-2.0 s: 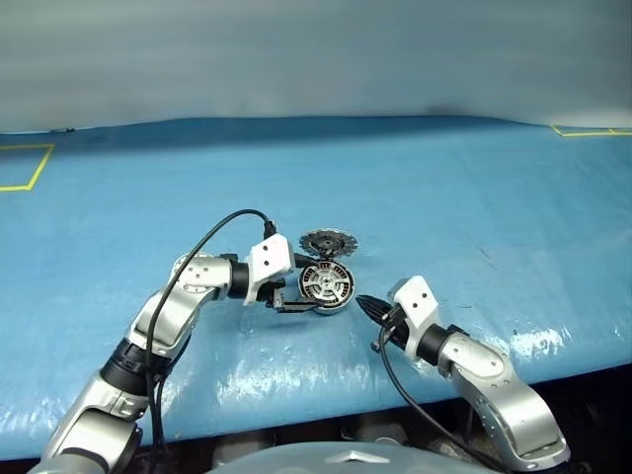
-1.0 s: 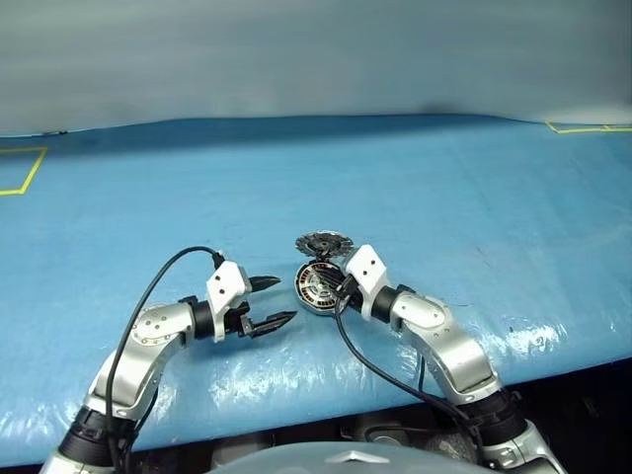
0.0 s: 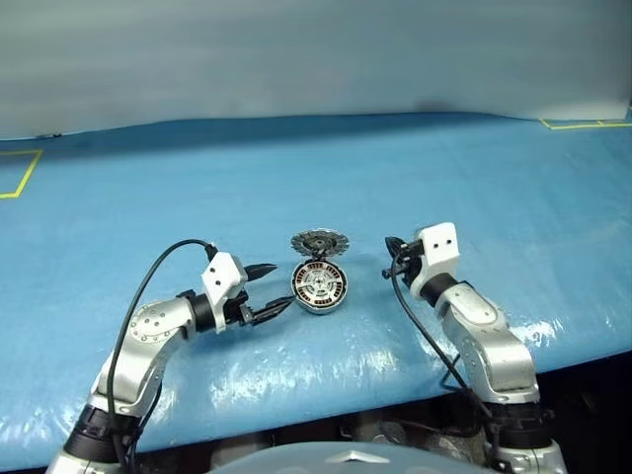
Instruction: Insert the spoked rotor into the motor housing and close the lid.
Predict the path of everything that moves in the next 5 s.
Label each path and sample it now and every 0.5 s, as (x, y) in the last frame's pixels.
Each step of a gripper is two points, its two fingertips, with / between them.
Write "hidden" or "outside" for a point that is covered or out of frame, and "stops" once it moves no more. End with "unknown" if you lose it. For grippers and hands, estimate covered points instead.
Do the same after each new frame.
hinged silver lid: (320, 243) (320, 251) (319, 274) (319, 283) (319, 283) (320, 283) (323, 283) (327, 284) stops
left gripper: (295, 296)/(278, 266) (293, 288)/(274, 259) (289, 297)/(270, 268) (285, 307)/(268, 276) (291, 307)/(274, 276) stops
right gripper: (385, 240)/(389, 237) (317, 229)/(321, 226) (314, 267)/(317, 263) (311, 286)/(314, 281) (300, 299)/(322, 263) (304, 298)/(323, 263) (311, 293)/(327, 264) (314, 293)/(331, 265) stops

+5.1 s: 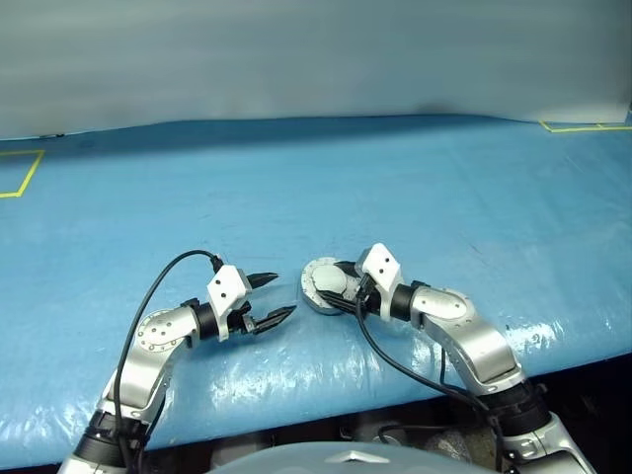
round silver motor housing: (329, 286) (330, 286) (331, 288) (333, 288) (334, 288) (334, 288) (334, 288) (332, 287) (327, 285) (319, 280) (315, 265)
hinged silver lid: (329, 282) (330, 282) (331, 284) (333, 284) (334, 284) (334, 284) (334, 284) (332, 284) (327, 282) (318, 277) (314, 261)
left gripper: (296, 306)/(278, 275) (300, 300)/(280, 270) (314, 283)/(305, 269) (313, 286)/(311, 283) (317, 285)/(315, 282) (317, 285)/(315, 282) (316, 285)/(314, 282) (315, 285)/(313, 282) (309, 286)/(307, 284) (300, 290)/(297, 287) (258, 255)/(250, 251)
right gripper: (316, 290)/(334, 263) (318, 290)/(335, 264) (318, 293)/(335, 265) (318, 295)/(337, 266) (318, 296)/(340, 267) (345, 277)/(354, 274) (353, 271)/(356, 279) (341, 269)/(344, 281) (343, 267)/(343, 277) (335, 262)/(336, 272) (332, 245)/(333, 257)

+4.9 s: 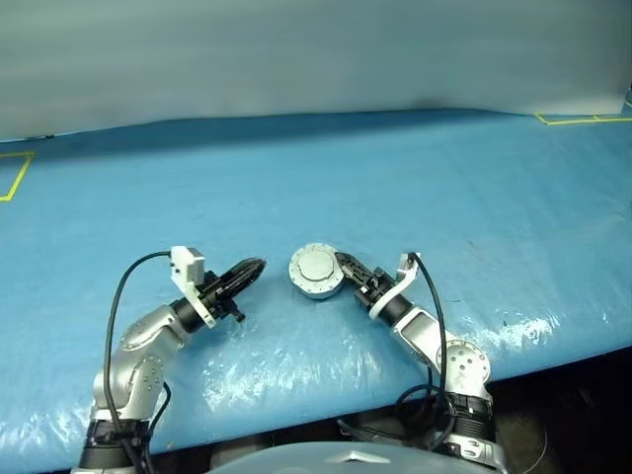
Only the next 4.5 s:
round silver motor housing: (317, 272) (304, 260) (290, 254) (280, 250) (284, 251) (250, 242) (224, 230) (217, 235) stops
hinged silver lid: (316, 268) (303, 257) (290, 252) (280, 249) (284, 251) (250, 241) (224, 228) (217, 230) stops
left gripper: (266, 262)/(261, 259) (267, 248)/(260, 248) (279, 239)/(273, 245) (290, 232)/(284, 243) (293, 234)/(287, 245) (253, 220)/(251, 233) (226, 207)/(223, 223) (219, 214)/(205, 232) (228, 241)/(200, 253) (236, 269)/(196, 274)
right gripper: (335, 252)/(335, 263) (321, 239)/(322, 251) (308, 231)/(310, 244) (299, 225)/(300, 238) (297, 225)/(299, 237) (294, 223)/(298, 232) (296, 224)/(300, 232) (304, 231)/(309, 237) (336, 248)/(353, 250) (368, 265)/(397, 263)

